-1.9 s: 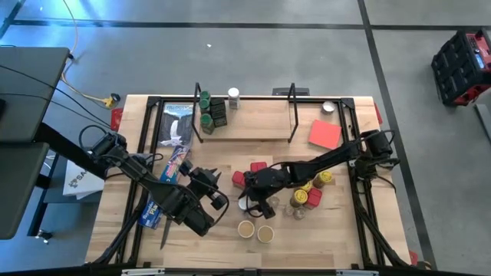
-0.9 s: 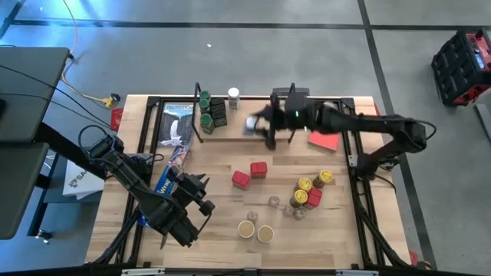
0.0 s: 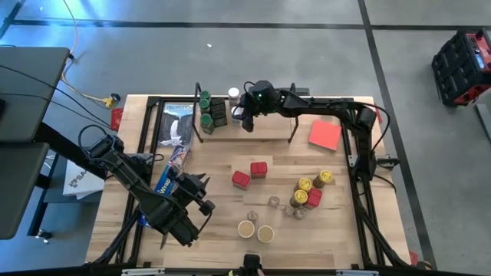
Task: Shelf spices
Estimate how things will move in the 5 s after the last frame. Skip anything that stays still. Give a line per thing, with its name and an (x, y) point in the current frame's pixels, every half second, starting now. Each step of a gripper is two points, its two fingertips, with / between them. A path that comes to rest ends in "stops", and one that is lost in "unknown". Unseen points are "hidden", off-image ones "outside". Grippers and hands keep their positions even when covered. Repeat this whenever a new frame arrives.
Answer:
robot's right gripper: (232, 116)/(234, 107) (231, 113)/(233, 103) (241, 123)/(242, 115) (245, 129)/(245, 127) (241, 127)/(241, 126) (240, 120)/(240, 119) (242, 114)/(242, 113) (239, 129)/(239, 128) (235, 126)/(235, 126) stops

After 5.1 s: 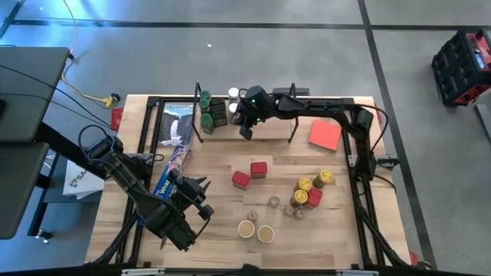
small clear shaker: (252, 217) (252, 217) (252, 217) (252, 217) (252, 217) (252, 217) (252, 217) (252, 217) (252, 217) (257, 194) (257, 194)
robot's left gripper: (207, 177)/(210, 181) (207, 177)/(210, 181) (207, 177)/(210, 180) (207, 177)/(210, 180) (209, 182)/(212, 185) (218, 179)/(221, 182) (234, 172)/(238, 176) (247, 212)/(250, 225) (239, 232)/(244, 246) (240, 234)/(246, 246) (230, 232)/(239, 241)
robot's right gripper: (234, 123)/(234, 123) (236, 117)/(236, 117) (234, 115)/(234, 115) (232, 114)/(232, 114) (262, 128)/(262, 128) (301, 164)/(301, 164) (288, 174)/(288, 174) (280, 176)/(280, 176) stops

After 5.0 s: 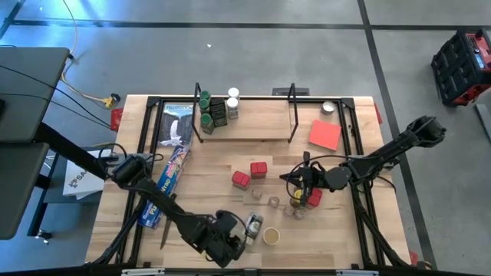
robot's left gripper: (230, 232)/(239, 241) (239, 231)/(246, 241) (239, 230)/(238, 244) (245, 210)/(249, 224) (261, 229)/(256, 243) (251, 220)/(249, 235) (240, 217)/(241, 231) (229, 217)/(233, 231) (228, 214)/(233, 228) (229, 220)/(235, 233) (229, 220)/(235, 234)
robot's right gripper: (279, 177)/(279, 177) (279, 177)/(279, 177) (278, 175)/(278, 175) (280, 200)/(279, 196) (292, 221)/(289, 210) (289, 263)/(281, 249) (284, 260)/(272, 245) (292, 247)/(285, 230) (285, 251)/(283, 233) (271, 252)/(273, 234) (260, 252)/(263, 234)

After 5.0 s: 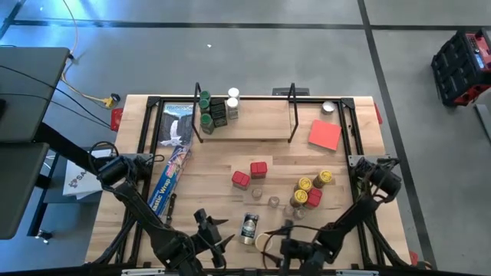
spice canister with tan lid: (264, 242) (263, 243) (263, 235) (257, 179) (249, 123) (249, 105) stops
robot's left gripper: (229, 220)/(235, 234) (230, 221)/(236, 235) (230, 219)/(237, 233) (222, 201)/(229, 214) (205, 171)/(214, 184) (206, 159)/(216, 170) (201, 150)/(211, 162) stops
robot's right gripper: (260, 252)/(263, 234) (256, 254)/(258, 235) (255, 249)/(257, 233) (249, 183)/(251, 167) (241, 119)/(244, 107) (242, 106)/(245, 96) (243, 103)/(247, 93) (245, 108)/(248, 97) (242, 101)/(246, 89) (250, 95)/(254, 83) (249, 97)/(250, 96)

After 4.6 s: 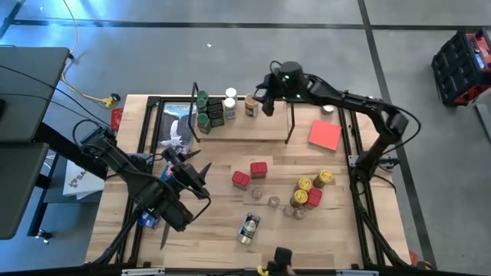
spice canister with tan lid: (249, 228) (253, 230) (254, 231) (249, 228) (253, 231) (252, 230) (251, 230) (251, 230) (250, 230) (249, 229) (248, 182)
robot's left gripper: (201, 150)/(211, 162) (201, 149)/(211, 161) (201, 149)/(211, 161) (201, 149)/(211, 161) (201, 149)/(211, 161) (202, 171)/(211, 184) (205, 186)/(212, 200) (207, 180)/(215, 192) (207, 179)/(215, 191) (206, 180)/(214, 193) (201, 187)/(208, 200)
robot's right gripper: (252, 98)/(255, 88) (249, 97)/(249, 97) (244, 97)/(244, 97) (243, 93)/(243, 93) (244, 87)/(244, 87) (257, 163)/(257, 163) (257, 229)/(254, 226) (258, 238)/(243, 227) (259, 237)/(244, 227) (251, 236)/(240, 226) (251, 196)/(245, 182)

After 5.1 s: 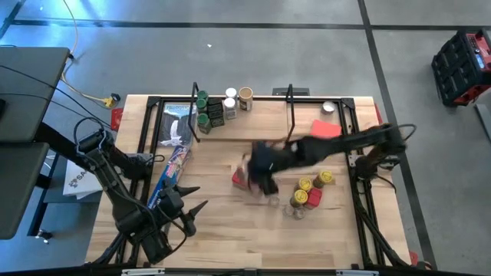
spice canister with tan lid: (248, 170) (247, 155) (247, 140) (249, 139) (258, 171) (250, 204) (237, 219) (225, 227) stops
robot's left gripper: (201, 188)/(208, 200) (207, 171)/(216, 182) (222, 146)/(228, 155) (234, 138)/(236, 146) (250, 164)/(249, 177) (242, 168)/(241, 184) (219, 183)/(220, 201) (213, 215)/(213, 233) (217, 218)/(218, 233) (222, 216)/(223, 231) (224, 218)/(224, 233)
robot's right gripper: (249, 179)/(246, 164) (240, 127)/(244, 116) (238, 132)/(242, 121) (240, 145)/(242, 131) (255, 181)/(254, 165) (248, 219)/(244, 203) (227, 234)/(223, 219) (217, 235)/(216, 221) stops

